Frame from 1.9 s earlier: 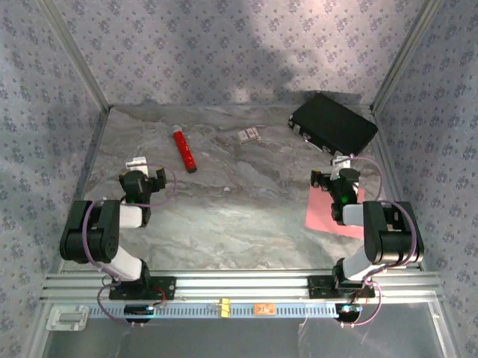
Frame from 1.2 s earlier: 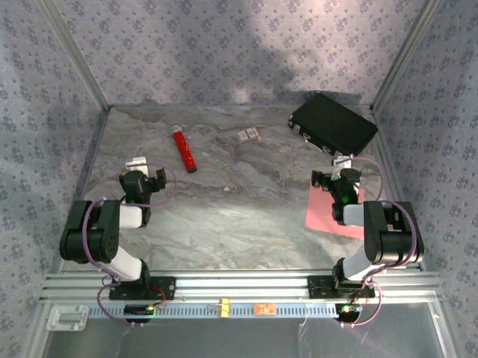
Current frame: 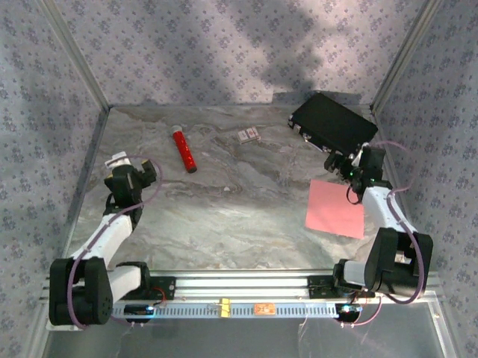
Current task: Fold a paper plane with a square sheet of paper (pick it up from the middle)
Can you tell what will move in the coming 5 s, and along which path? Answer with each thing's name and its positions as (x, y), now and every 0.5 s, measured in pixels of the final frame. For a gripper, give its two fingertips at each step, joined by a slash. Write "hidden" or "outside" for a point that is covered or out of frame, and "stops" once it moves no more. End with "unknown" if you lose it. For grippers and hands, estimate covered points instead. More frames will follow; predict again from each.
pink square paper sheet: (336, 208) (336, 208) (331, 205) (299, 201) (270, 198) (253, 199) (249, 200) (249, 200) (249, 200) (247, 201) (239, 204)
robot's left gripper: (118, 175)/(144, 164) (138, 184)/(158, 172) (166, 188)/(184, 178) (177, 193)/(200, 187) (163, 200)/(180, 188) (172, 203)/(188, 191) (203, 197)/(223, 192) (231, 197)/(254, 196) (234, 195)/(259, 197) (230, 200)/(255, 203) (220, 204)/(245, 208)
robot's right gripper: (330, 161)/(351, 173) (324, 187)/(342, 203) (313, 189)/(330, 205) (277, 188)/(296, 201) (253, 183)/(271, 197) (236, 181)/(251, 198) (262, 170)/(278, 187) (284, 182)/(299, 200) (290, 182)/(305, 201) (295, 183)/(311, 202) (297, 184)/(314, 201)

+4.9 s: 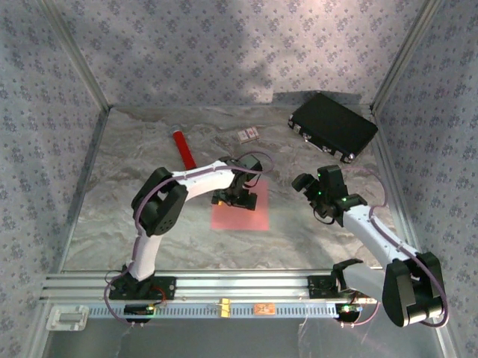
pink square paper sheet: (240, 204) (238, 205) (238, 205) (238, 205) (238, 205) (238, 205) (238, 205) (243, 205) (257, 198) (263, 195) (261, 198)
robot's left gripper: (222, 204)/(247, 208) (220, 195)/(245, 196) (227, 197)/(251, 197) (226, 200)/(250, 200) (226, 203)/(249, 203) (226, 204)/(249, 204) (229, 203)/(246, 203) (238, 202)/(247, 202) (251, 194)/(257, 191) (260, 192)/(265, 188) (254, 199)/(260, 195)
robot's right gripper: (297, 184)/(314, 202) (299, 181)/(316, 198) (288, 181)/(307, 195) (282, 183)/(302, 195) (281, 182)/(301, 194) (280, 183)/(300, 195) (280, 183)/(300, 195) (284, 184)/(305, 196) (291, 178)/(311, 192) (288, 176)/(306, 187) (280, 179)/(297, 186)

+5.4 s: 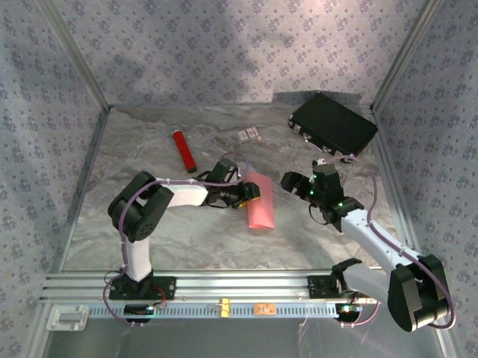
robot's left gripper: (249, 202)/(259, 196) (243, 201)/(255, 196) (241, 201)/(251, 197) (240, 201)/(250, 197) (237, 201)/(247, 197) stops
robot's right gripper: (285, 178)/(304, 187) (283, 183)/(301, 192) (280, 183)/(297, 193) (280, 183)/(297, 193) (280, 184)/(297, 193) (279, 184)/(297, 193) (279, 185)/(297, 195) (279, 185)/(297, 195) (279, 185)/(297, 195) (277, 189)/(292, 198) (268, 192)/(270, 193)

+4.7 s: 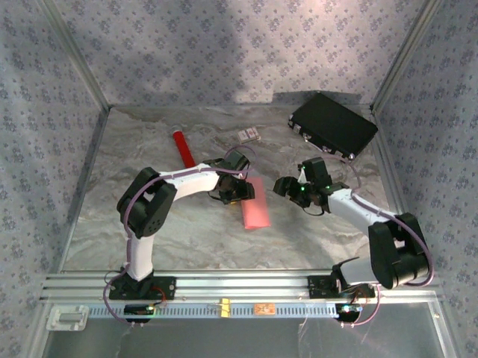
robot's left gripper: (236, 202)/(249, 199) (236, 202)/(249, 199) (236, 202)/(250, 199) (236, 201)/(252, 197) (245, 190)/(246, 190) (252, 194)/(252, 194) (246, 203)/(246, 203) (245, 196)/(245, 196) (244, 197)/(244, 197) (244, 192)/(244, 192) (242, 193)/(242, 193)
robot's right gripper: (275, 189)/(288, 196) (262, 194)/(262, 194) (257, 199)/(257, 199) stops

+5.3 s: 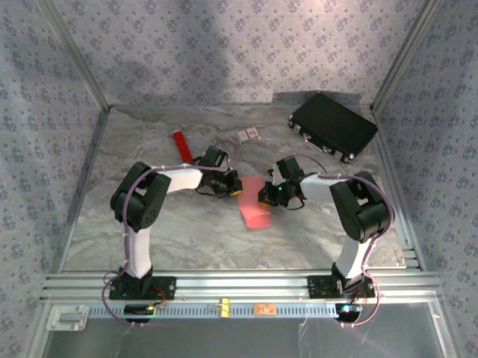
robot's left gripper: (242, 191)/(242, 191) (241, 189)/(241, 189) (243, 184)/(243, 184) (242, 184)/(242, 184) (241, 183)/(241, 183) (238, 180)/(238, 180) (231, 174)/(231, 174) (250, 188)/(250, 188) (251, 202)/(252, 202) (247, 210)/(247, 210) (250, 207)/(250, 207)

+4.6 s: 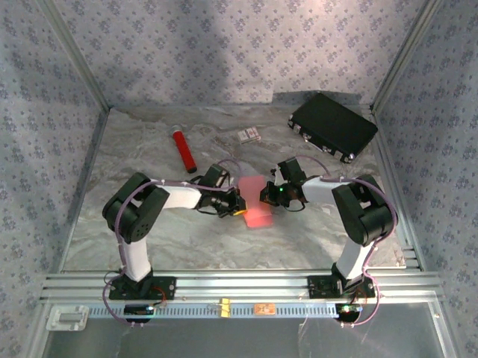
robot's left gripper: (246, 210)/(246, 210) (250, 208)/(251, 208) (248, 216)/(248, 216) (250, 211)/(251, 211) (248, 222)/(248, 222) (247, 224)/(248, 224) (249, 220)/(250, 220) (249, 227)/(249, 227) (245, 225)/(246, 225) (242, 188)/(243, 187) (247, 180)/(248, 180)
robot's right gripper: (261, 200)/(261, 200) (261, 200)/(261, 200) (261, 200)/(261, 200) (261, 200)/(261, 200) (261, 200)/(261, 200) (261, 200)/(261, 200) (261, 200)/(261, 200) (261, 200)/(261, 200) (260, 200)/(260, 200) (275, 192)/(277, 193) (274, 202)/(276, 203)

